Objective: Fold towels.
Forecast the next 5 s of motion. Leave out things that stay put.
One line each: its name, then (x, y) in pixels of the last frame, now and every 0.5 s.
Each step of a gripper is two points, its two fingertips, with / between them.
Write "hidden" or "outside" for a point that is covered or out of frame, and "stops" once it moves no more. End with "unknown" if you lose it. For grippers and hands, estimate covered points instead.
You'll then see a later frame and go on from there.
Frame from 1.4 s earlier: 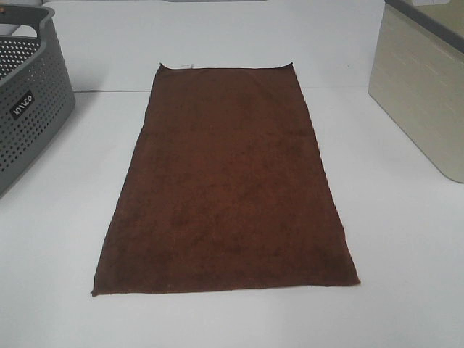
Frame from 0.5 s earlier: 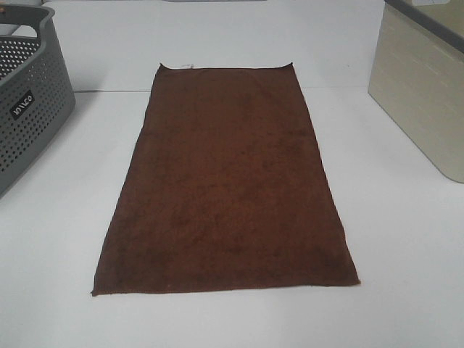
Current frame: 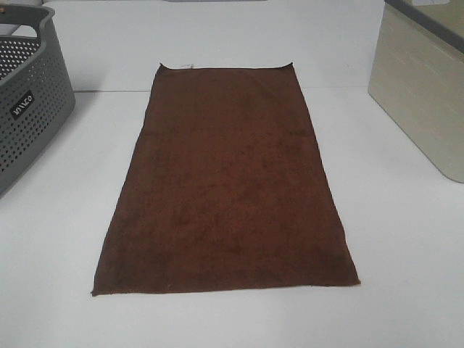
left gripper: outside outside outside outside outside outside outside (83, 207)/(41, 235) (128, 232)/(89, 253) (153, 227)/(121, 244) (144, 237)/(141, 241)
right gripper: outside outside outside outside outside outside outside (392, 239)/(443, 259) (341, 236)/(387, 254) (326, 235)/(357, 251) (319, 241)/(323, 245)

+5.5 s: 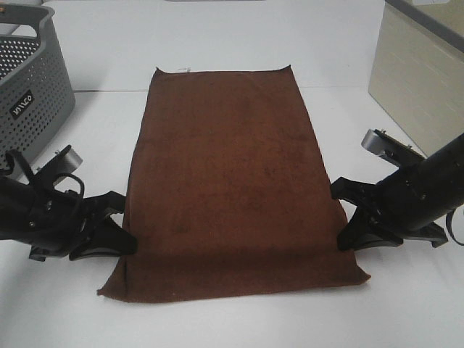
brown towel: (229, 191) (227, 228) (225, 220) (225, 173) (225, 155) (226, 145) stops
left gripper: (136, 245)/(135, 249) (105, 307)/(103, 313) (108, 274)/(106, 280) (133, 157)/(131, 161) (150, 115)/(144, 120) (165, 93)/(153, 100) (177, 79)/(147, 91) (172, 91)/(130, 104) (165, 112)/(123, 124) (161, 133)/(123, 145) (158, 152)/(126, 161)
right gripper: (339, 242)/(341, 246) (365, 313)/(368, 320) (354, 260)/(357, 266) (329, 151)/(332, 155) (314, 115)/(317, 118) (303, 99)/(306, 101) (289, 87)/(316, 94) (290, 92)/(328, 103) (292, 111)/(329, 123) (293, 136)/(326, 145) (294, 158)/(318, 164)

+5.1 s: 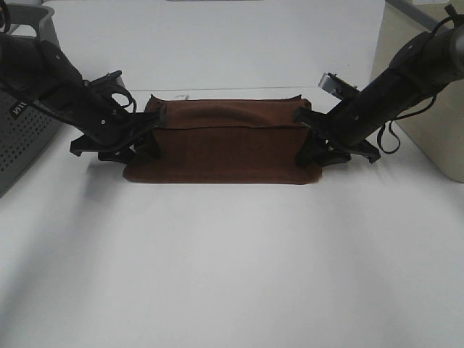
brown towel: (225, 143) (226, 153) (221, 174) (218, 163) (215, 149) (214, 149) (214, 149) (209, 150) (197, 142) (208, 139) (236, 145)
left gripper: (159, 155)/(136, 159) (142, 169)/(135, 172) (124, 190)/(121, 193) (124, 161)/(121, 164) (129, 131)/(117, 136) (142, 129)/(108, 140) (142, 137)/(114, 145) (135, 143)/(124, 147) (140, 108)/(136, 110) (197, 83)/(184, 90) (268, 88)/(238, 106)
right gripper: (297, 162)/(307, 164) (314, 169)/(319, 171) (320, 192)/(324, 194) (315, 162)/(318, 164) (302, 129)/(315, 134) (285, 134)/(326, 145) (282, 135)/(328, 147) (283, 137)/(329, 148) (286, 114)/(335, 127) (292, 89)/(343, 103) (294, 78)/(348, 94)

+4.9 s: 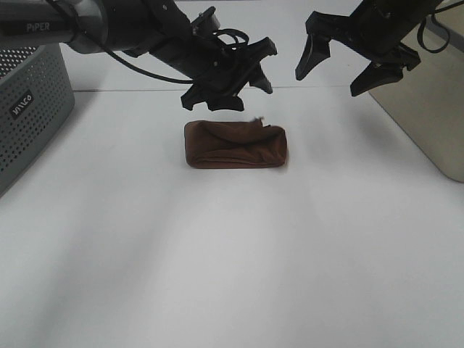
brown towel: (236, 145) (236, 145) (236, 145) (243, 146) (248, 146) stops
left gripper: (271, 91)/(243, 109) (247, 69)/(208, 91) (210, 63)/(171, 83) (194, 67)/(154, 85) (169, 58)/(124, 67) outside outside outside outside outside outside
right gripper: (298, 78)/(352, 93) (269, 84)/(319, 105) (234, 102)/(274, 128) (239, 109)/(277, 133) (264, 80)/(308, 102) (316, 44)/(373, 64) (402, 111)/(445, 137) outside outside outside outside

